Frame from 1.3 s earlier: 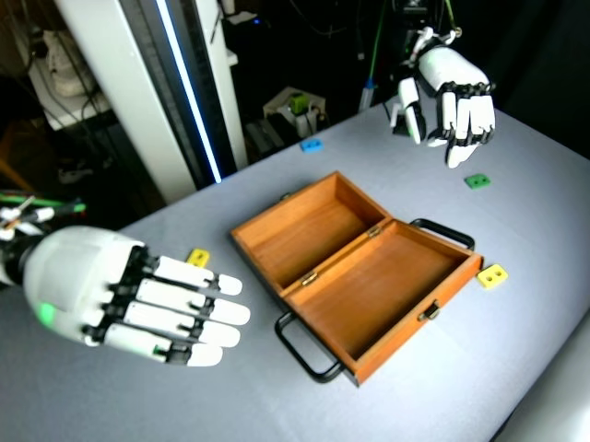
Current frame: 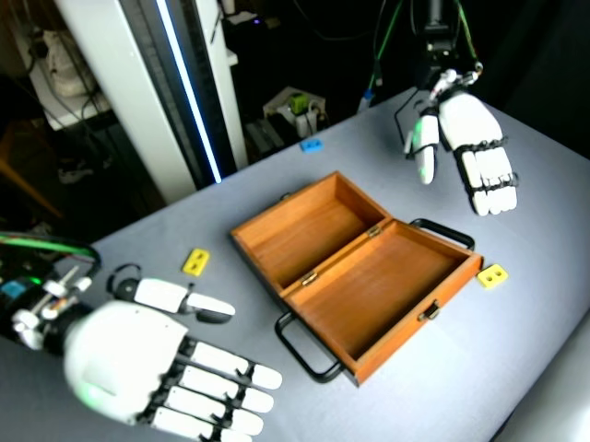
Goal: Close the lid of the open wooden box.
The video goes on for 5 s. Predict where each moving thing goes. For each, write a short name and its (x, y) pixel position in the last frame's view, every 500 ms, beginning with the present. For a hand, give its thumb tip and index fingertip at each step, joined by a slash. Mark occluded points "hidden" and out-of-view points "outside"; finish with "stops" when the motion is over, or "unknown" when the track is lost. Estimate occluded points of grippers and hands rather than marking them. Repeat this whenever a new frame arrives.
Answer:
wooden box lid: (380, 294) (380, 294) (378, 292) (374, 287) (371, 282) (351, 243) (336, 215) (326, 204) (319, 199) (314, 205) (313, 213)
left robot hand: (231, 311)/(278, 380) (246, 319)/(293, 383) (257, 321)/(303, 381) (260, 314)/(306, 373) (264, 307)/(310, 364) (261, 273)/(316, 323) (255, 246)/(319, 287) (246, 229)/(316, 255) (234, 221)/(307, 238) (212, 211)/(285, 230) (202, 200)/(274, 220)
right robot hand: (426, 181)/(482, 213) (409, 199)/(472, 236) (396, 208)/(464, 249) (391, 205)/(460, 248) (386, 203)/(455, 247) (394, 181)/(451, 232) (398, 165)/(445, 218) (396, 156)/(437, 203) (390, 155)/(431, 197) (387, 162)/(426, 200) (384, 165)/(422, 202)

